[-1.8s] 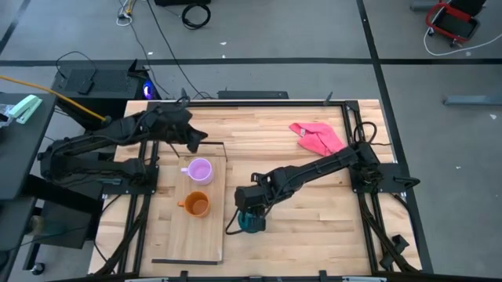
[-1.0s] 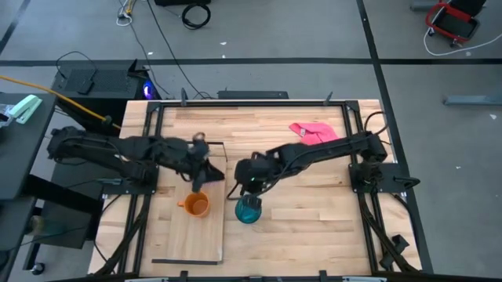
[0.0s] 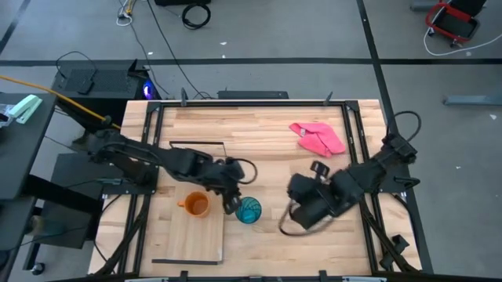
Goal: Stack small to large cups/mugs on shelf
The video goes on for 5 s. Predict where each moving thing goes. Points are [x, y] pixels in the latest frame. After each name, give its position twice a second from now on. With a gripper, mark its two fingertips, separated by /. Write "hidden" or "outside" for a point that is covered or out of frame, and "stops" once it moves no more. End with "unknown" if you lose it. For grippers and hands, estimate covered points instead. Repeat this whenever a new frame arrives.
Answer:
teal glass tumbler: [248, 210] [248, 210] [248, 210] [247, 210] [249, 211] [264, 211] [235, 217] [213, 222] [196, 228] [189, 231] [190, 235]
robot's left gripper: [238, 190]/[240, 194] [243, 198]/[246, 202] [240, 198]/[243, 202] [240, 199]/[242, 202] [242, 202]/[242, 203] [257, 197]/[257, 197] [221, 195]/[221, 195] [208, 218]/[208, 218] [187, 217]/[188, 218] [181, 223]/[181, 223] [182, 228]/[182, 228]
robot's right gripper: [295, 192]/[296, 189] [326, 209]/[328, 205] [327, 209]/[329, 206] [326, 210]/[328, 207] [326, 210]/[327, 206] [325, 209]/[327, 206] [324, 208]/[326, 205] [323, 206]/[324, 203] [321, 205]/[322, 202] stops

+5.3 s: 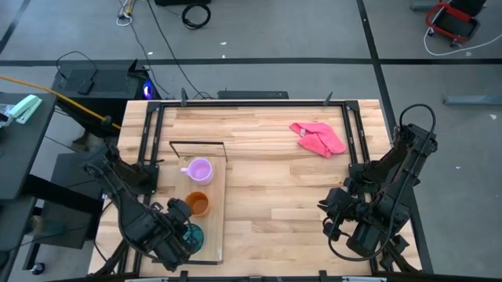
robot's left gripper: [182, 229]/[182, 229] [179, 232]/[179, 232] [177, 233]/[178, 234] [177, 233]/[180, 236] [177, 232]/[180, 234] [180, 227]/[183, 229] [183, 224]/[186, 226] [182, 224]/[186, 227] [179, 222]/[184, 225] [185, 202]/[189, 206] [193, 176]/[196, 181]
robot's right gripper: [318, 206]/[320, 203] [318, 206]/[320, 203] [318, 207]/[319, 204] [317, 208]/[319, 205] [317, 209]/[318, 206] [317, 209]/[318, 206] [316, 210]/[317, 207] [316, 211]/[317, 207] [316, 211]/[317, 207] [312, 212]/[314, 209] [298, 197]/[300, 195]

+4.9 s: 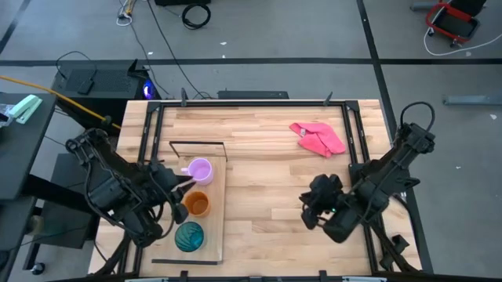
robot's left gripper: [193, 178]/[195, 183] [194, 173]/[196, 178] [191, 171]/[194, 176] [193, 175]/[196, 179] [210, 200]/[210, 206] [195, 256]/[190, 264] [160, 280]/outside [153, 280]/outside outside [162, 263]/[154, 268] [154, 246]/[146, 249]
robot's right gripper: [301, 199]/[303, 196] [290, 194]/[292, 192] [290, 194]/[292, 192] [294, 195]/[296, 192] [314, 191]/[315, 188] [324, 206]/[324, 203] [341, 224]/[338, 220] [351, 234]/[348, 229] [354, 232]/[350, 227] [356, 238]/[352, 233] [368, 233]/[364, 229]

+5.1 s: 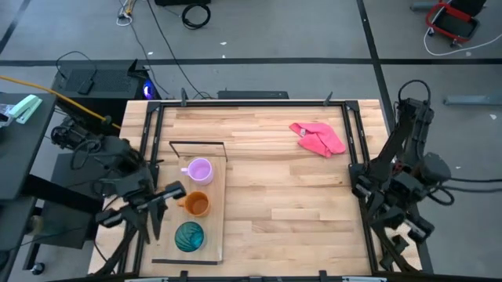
robot's left gripper: [155, 241]/[147, 244] [150, 205]/[143, 209] [146, 181]/[140, 185] [133, 177]/[128, 182] [130, 179]/[124, 184] [133, 177]/[128, 181] [153, 181]/[149, 184] [165, 181]/[161, 184] [179, 183]/[176, 187] [182, 181]/[179, 185] [182, 166]/[180, 170]
robot's right gripper: [369, 226]/[364, 222] [373, 192]/[368, 189] [383, 174]/[378, 171] [388, 163]/[383, 160] [393, 154]/[389, 151] [395, 151]/[391, 149] [380, 166]/[376, 163] [377, 169]/[373, 166] [356, 174]/[353, 171] [351, 177]/[349, 174] [351, 177]/[349, 174]

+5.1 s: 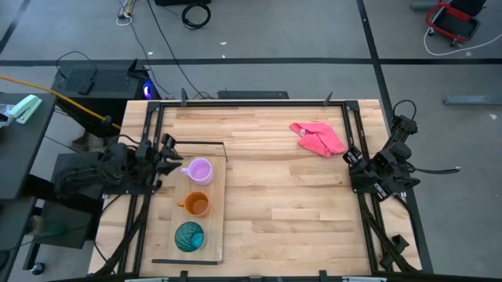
robot's left gripper: [184, 160]/[182, 165] [181, 130]/[181, 134] [165, 108]/[168, 110] [155, 103]/[158, 105] stops
robot's right gripper: [351, 177]/[349, 174] [351, 178]/[348, 175] [350, 179]/[347, 176] [349, 180]/[346, 177] [346, 184]/[343, 181] [338, 187]/[336, 183] [323, 182]/[322, 179] [316, 156]/[316, 153] [315, 154]/[315, 151] stops

